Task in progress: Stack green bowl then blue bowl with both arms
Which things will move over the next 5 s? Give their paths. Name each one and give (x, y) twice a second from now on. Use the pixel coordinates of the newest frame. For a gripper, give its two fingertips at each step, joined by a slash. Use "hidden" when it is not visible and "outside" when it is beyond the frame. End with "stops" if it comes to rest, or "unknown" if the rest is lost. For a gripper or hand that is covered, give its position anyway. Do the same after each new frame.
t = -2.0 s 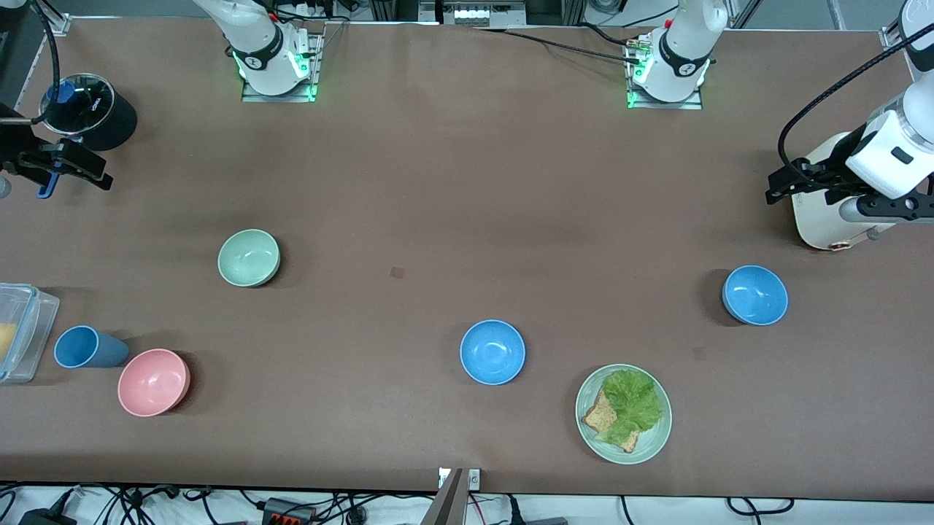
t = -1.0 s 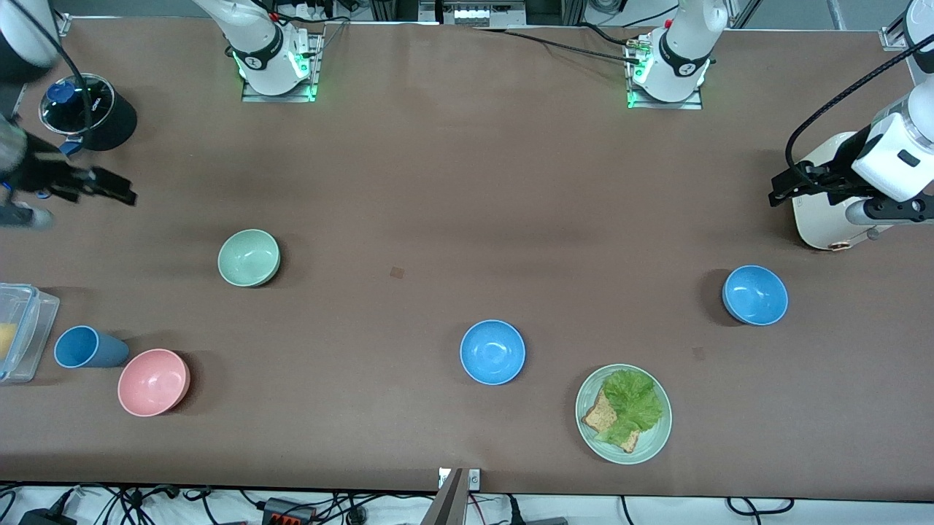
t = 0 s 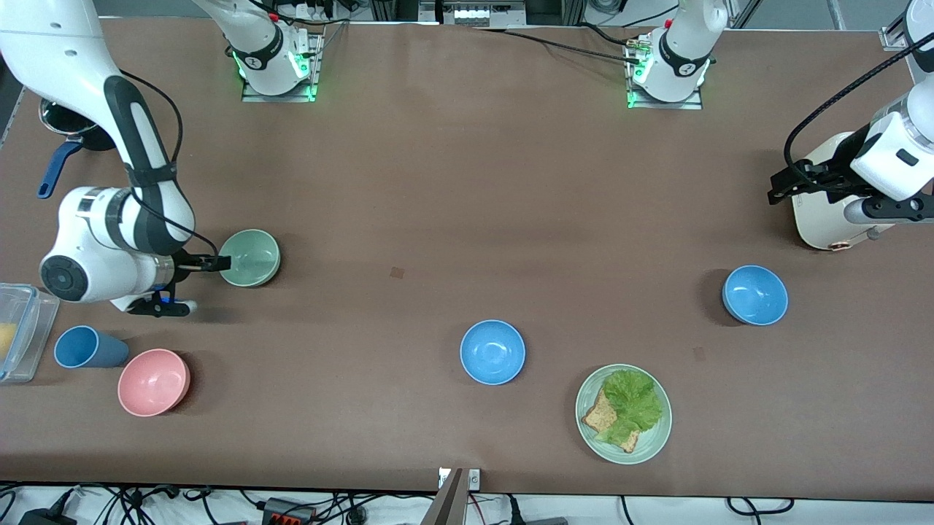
green bowl: (248, 258) (248, 258) (253, 258) (288, 265) (363, 253) (430, 230) (459, 222) stops
robot's left gripper: (771, 200)/(826, 199) (771, 200)/(826, 199) (771, 200)/(826, 199) (772, 200)/(826, 199) (773, 200)/(827, 199) (771, 205)/(823, 203) (752, 222)/(801, 221) (759, 283)/(802, 289) (773, 291)/(814, 299) (775, 301)/(814, 311) (771, 300)/(801, 309)
robot's right gripper: (188, 258)/(226, 260) (207, 259)/(235, 260) (224, 259)/(236, 259) (251, 267)/(254, 266) (339, 262)/(341, 261) (404, 233)/(407, 232) (434, 227)/(436, 226) (432, 236)/(451, 233) (362, 248)/(407, 248) (236, 274)/(282, 285) (158, 277)/(206, 289)

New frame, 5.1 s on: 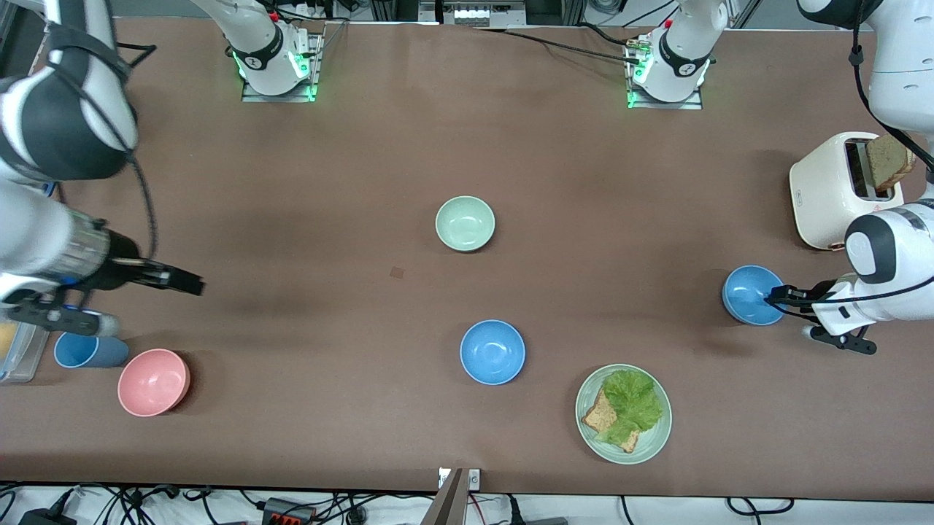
blue bowl: (754, 295) (754, 295) (754, 294) (744, 283) (707, 253) (617, 220) (522, 204) (474, 216) stops
robot's left gripper: (771, 300)/(801, 308) (766, 297)/(792, 304) (774, 300)/(778, 301) (765, 294)/(767, 295) (730, 264)/(732, 265) (641, 221)/(643, 221) (545, 195)/(548, 195) (492, 212)/(494, 211) (486, 219)/(488, 218) (492, 216)/(494, 215) (484, 206)/(486, 205)
robot's right gripper: (146, 277)/(195, 288) (32, 261)/(90, 268) (32, 225)/(91, 230) (54, 199)/(111, 203) (54, 193)/(111, 196) (55, 184)/(112, 188) stops

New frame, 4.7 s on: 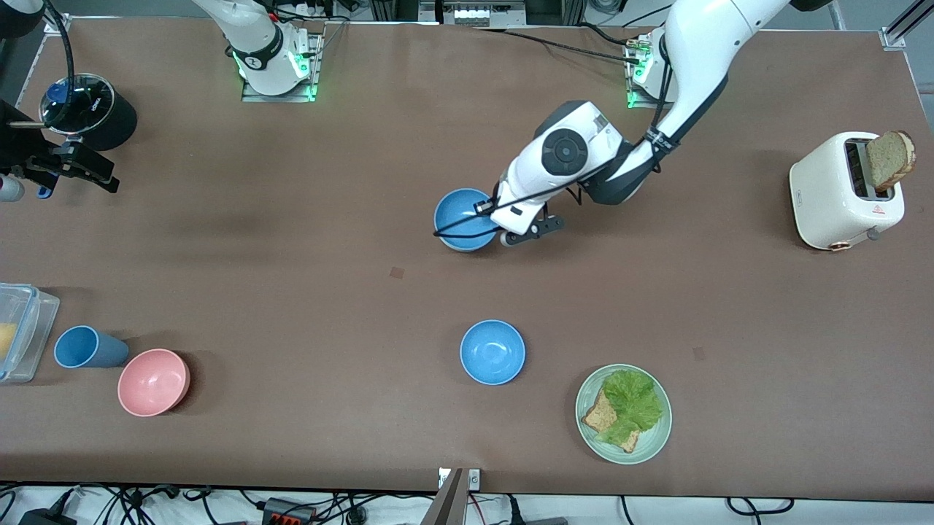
robot's left gripper: (489, 212)/(491, 211) (485, 206)/(487, 206) (490, 210)/(492, 209) (491, 210)/(493, 209) (491, 211)/(495, 210) (492, 212)/(496, 211) (502, 223)/(509, 221) (534, 244)/(545, 242) (605, 266)/(619, 266) (694, 278)/(709, 280) (757, 240)/(789, 242)

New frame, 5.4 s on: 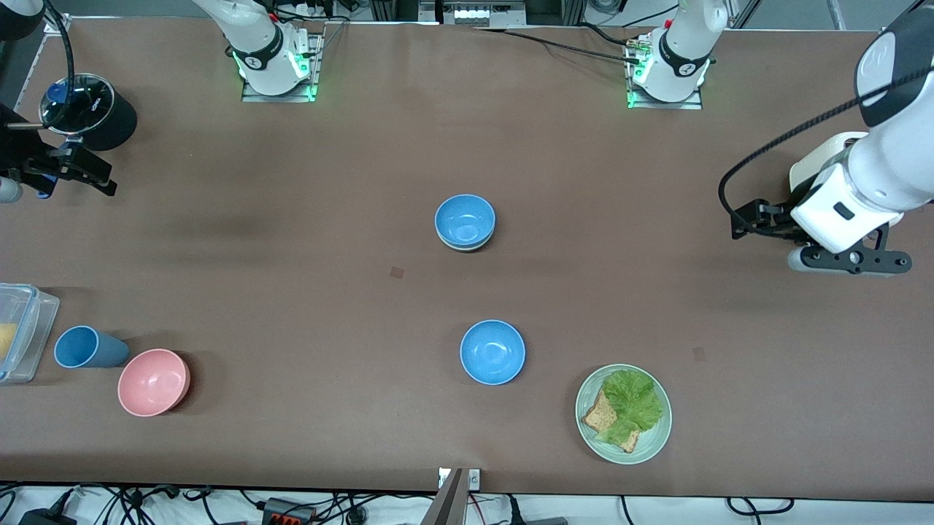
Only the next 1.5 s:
robot's left gripper: (735, 234)/(791, 237) (758, 204)/(812, 204) (748, 201)/(802, 199) (751, 204)/(804, 201)

